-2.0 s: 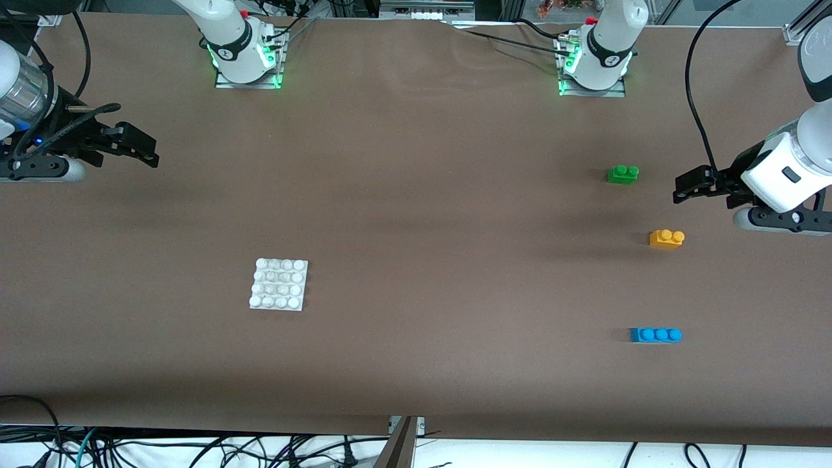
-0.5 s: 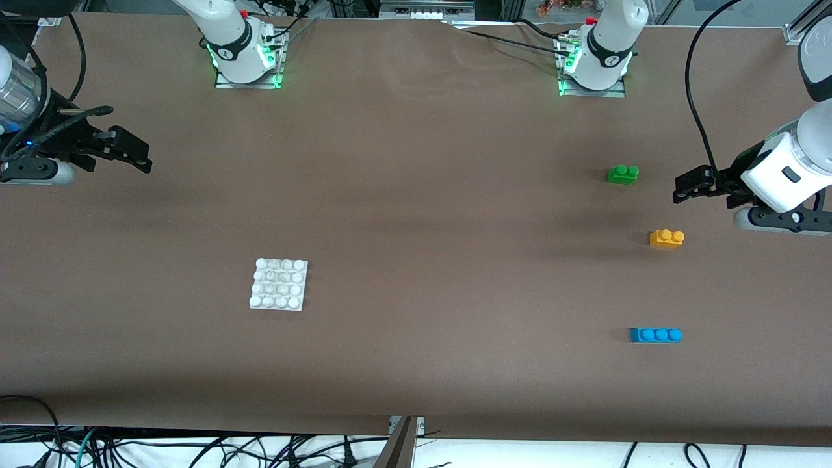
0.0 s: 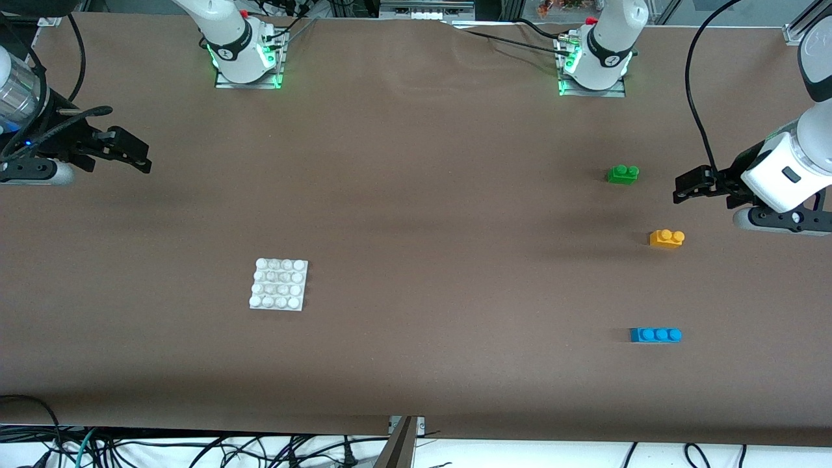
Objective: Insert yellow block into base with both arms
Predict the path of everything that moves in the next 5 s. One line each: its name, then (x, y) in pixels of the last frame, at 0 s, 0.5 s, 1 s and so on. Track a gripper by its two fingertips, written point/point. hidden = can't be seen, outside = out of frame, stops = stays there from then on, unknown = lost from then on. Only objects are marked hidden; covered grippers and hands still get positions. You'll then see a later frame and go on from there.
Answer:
robot's right gripper: (95, 167)/(146, 168) (95, 167)/(146, 168) (95, 167)/(146, 168) (95, 167)/(146, 168) (95, 167)/(146, 168) (94, 167)/(146, 168) (94, 167)/(146, 168) (94, 167)/(145, 168) (92, 171)/(144, 173) (97, 191)/(147, 193) (168, 247)/(209, 248)

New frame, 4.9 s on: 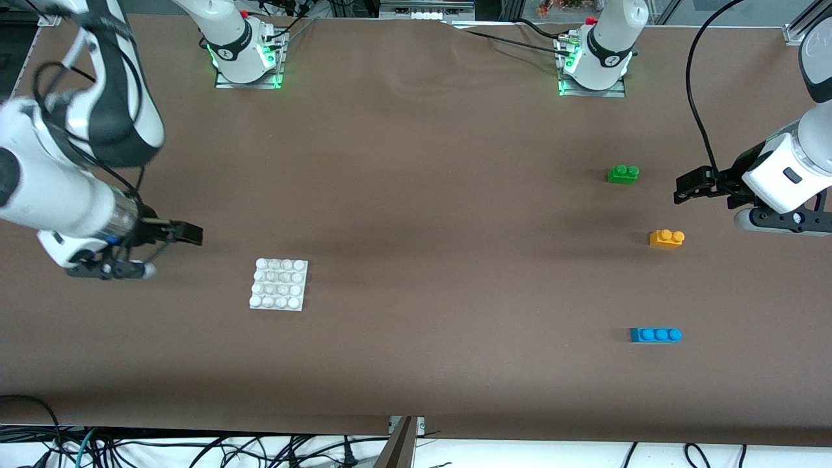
white studded base: (279, 283) (279, 283) (279, 283) (279, 283) (279, 283) (279, 283) (279, 286) (289, 284) (316, 278) (351, 268) (385, 253)
robot's right gripper: (156, 239)/(198, 241) (227, 269)/(263, 270) (240, 271)/(274, 272) (241, 275)/(273, 278) (244, 277)/(275, 281) (247, 280)/(275, 284) (250, 281)/(275, 284) (261, 282)/(286, 285) (288, 276)/(314, 279) (324, 266)/(349, 270) (364, 252)/(389, 256)

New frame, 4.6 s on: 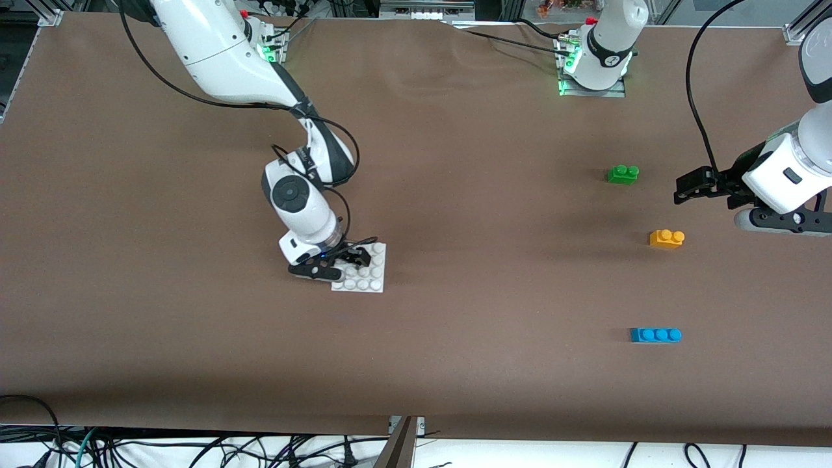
white studded base: (359, 266) (391, 250) (424, 233) (450, 220) (451, 222) stops
robot's left gripper: (677, 199)/(726, 203) (677, 199)/(726, 203) (677, 199)/(727, 203) (678, 199)/(727, 203) (678, 199)/(727, 203) (678, 199)/(727, 203) (678, 199)/(727, 203) (677, 199)/(726, 203) (675, 201)/(724, 205) (674, 204)/(722, 207) (673, 221)/(718, 222)
robot's right gripper: (332, 264)/(357, 267) (372, 249)/(396, 252) (403, 229)/(428, 230) (426, 220)/(450, 218) (427, 219)/(451, 220) (425, 223)/(450, 225) (432, 224)/(460, 227) (402, 234)/(440, 237) (291, 243)/(335, 246) (188, 182)/(237, 183) (113, 159)/(162, 163)

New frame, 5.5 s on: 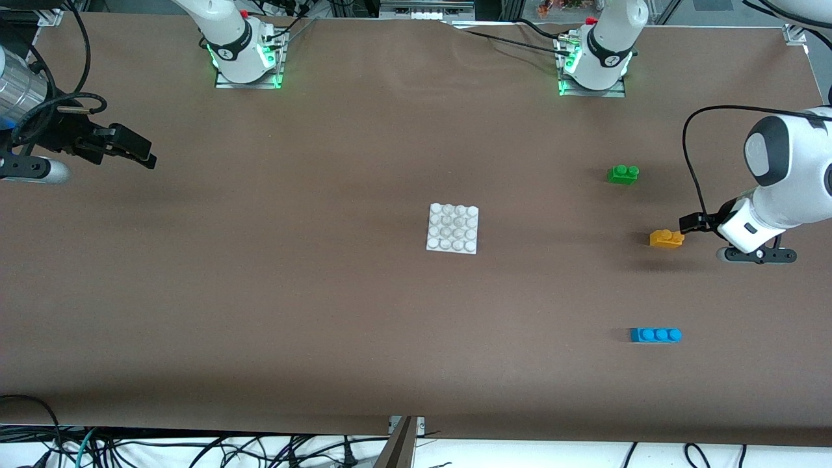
robot's left gripper: (682, 230)/(722, 231) (670, 229)/(708, 232) (654, 226)/(689, 231) (655, 229)/(690, 235) (656, 230)/(691, 236) (655, 230)/(689, 237) (653, 231)/(687, 238) (651, 231)/(685, 238) (649, 231)/(683, 239) stops

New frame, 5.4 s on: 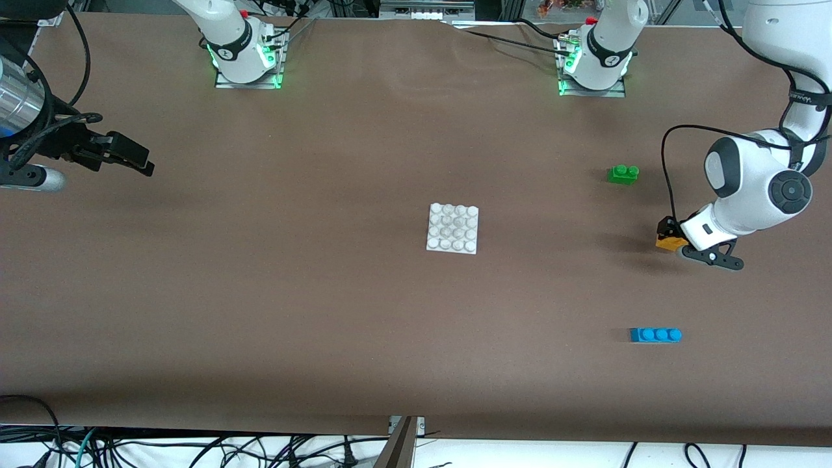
yellow block: (672, 242) (614, 242) (557, 241) (502, 231) hidden hidden (455, 217) stops
robot's left gripper: (661, 237)/(686, 243) (618, 246)/(644, 253) (546, 235)/(572, 241) (488, 224)/(513, 227) (452, 218)/(476, 220) (448, 217)/(472, 220) (444, 214)/(468, 216) (444, 213)/(468, 216) (443, 213)/(468, 216) (439, 213)/(472, 217) (454, 212)/(494, 214)

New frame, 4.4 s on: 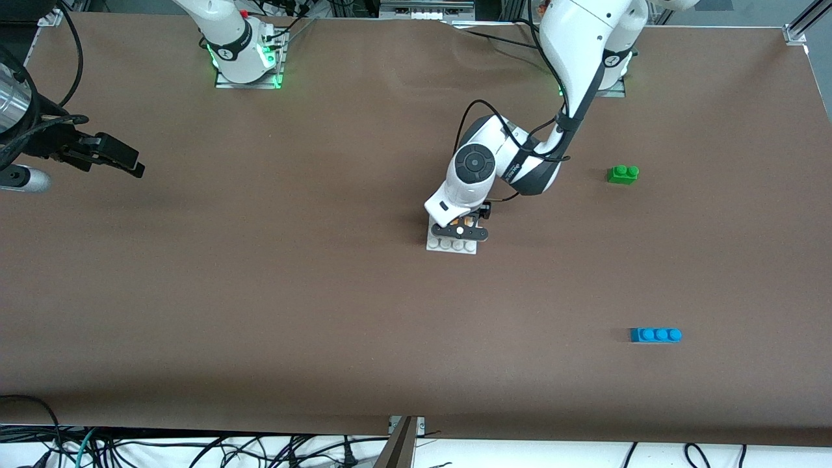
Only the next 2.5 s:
robot's left gripper: (440, 213)/(471, 216) (445, 213)/(482, 216) (526, 220)/(570, 216) (635, 217)/(681, 214) (675, 207)/(721, 206) (682, 205)/(729, 206)

